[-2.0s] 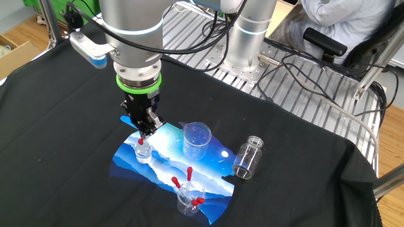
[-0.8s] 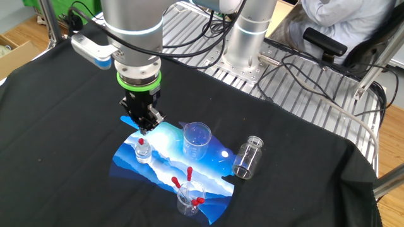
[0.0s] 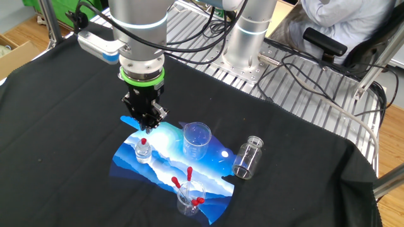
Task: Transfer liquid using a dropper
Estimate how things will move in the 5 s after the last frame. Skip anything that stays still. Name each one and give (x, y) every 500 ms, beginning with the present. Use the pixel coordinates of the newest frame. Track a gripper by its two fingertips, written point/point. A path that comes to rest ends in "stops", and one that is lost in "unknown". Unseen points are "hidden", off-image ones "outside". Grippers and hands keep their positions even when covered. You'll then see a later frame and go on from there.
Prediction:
gripper: (147, 131)/(146, 130) (149, 133)/(143, 130) (150, 134)/(144, 131) (150, 135)/(144, 132) (149, 136)/(143, 134) (149, 137)/(143, 134) (146, 134)/(146, 134) (147, 134)/(147, 134) (149, 137)/(145, 135) (152, 142)/(140, 136) (149, 141)/(143, 138)

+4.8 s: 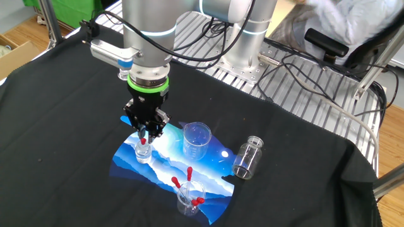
small clear glass bottle: (143, 153) (143, 153) (143, 153) (143, 153) (143, 153) (143, 153) (143, 153) (143, 153) (150, 151) (154, 150) (155, 149)
gripper: (152, 142)/(141, 137) (149, 141)/(143, 138) (146, 140)/(146, 140) (146, 140)/(146, 140) (149, 143)/(144, 140) (155, 148)/(138, 139) (152, 150)/(140, 143) (150, 148)/(143, 145) (147, 147)/(145, 146) stops

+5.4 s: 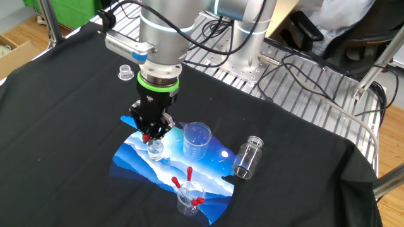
glass dropper with red bulb: (151, 144) (150, 142) (148, 140) (152, 135) (164, 127) (174, 120) (188, 113) (192, 114) (196, 119) (195, 126) (194, 130)
gripper: (150, 144)/(148, 142) (147, 142)/(144, 141) (145, 140)/(142, 138) (149, 136)/(147, 135) (163, 126)/(161, 125) (178, 118)/(176, 117) (186, 114)/(184, 112) (193, 116)/(191, 115) (194, 122)/(192, 121) (192, 130)/(191, 128) (192, 133)/(190, 132)

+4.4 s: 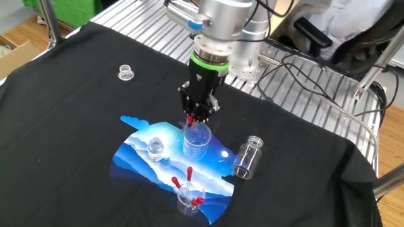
glass dropper with red bulb: (195, 125) (194, 129) (193, 133) (193, 135) (193, 136) (192, 142) stops
gripper: (193, 128)/(191, 127) (192, 133)/(190, 132) (191, 136)/(189, 134) (192, 136)/(190, 135) (192, 136)/(190, 135) (191, 140)/(187, 136) (188, 142)/(184, 137) (202, 137)/(196, 131) (199, 140)/(190, 131) (202, 138)/(193, 129) (203, 134)/(194, 125)

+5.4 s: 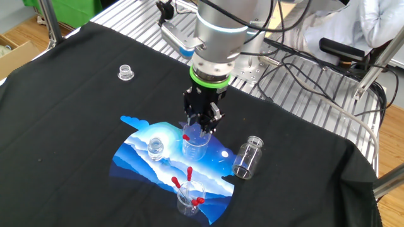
gripper: (203, 133)/(194, 124) (196, 133)/(189, 126) (184, 135)/(180, 130) (184, 138)/(178, 132) (185, 142)/(177, 132) (185, 143)/(177, 134) (185, 142)/(180, 136) (185, 142)/(181, 138) (186, 142)/(181, 138) (185, 140)/(184, 140) (187, 138)/(187, 137)

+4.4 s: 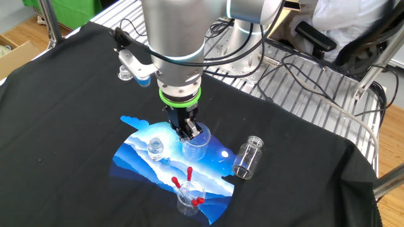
glass dropper with red bulb: (193, 141) (194, 136) (195, 132) (195, 130) (194, 129) (191, 130) (187, 137) (183, 147) (181, 159) (181, 168) (182, 176)
gripper: (185, 141)/(183, 139) (186, 139)/(186, 139) (188, 133)/(188, 133) (189, 129)/(188, 129) (187, 128)/(187, 128) (183, 126)/(183, 126) (179, 130)/(179, 130) (171, 138)/(171, 137) (169, 149)/(169, 148) (169, 157)/(169, 157) (170, 169)/(169, 168)

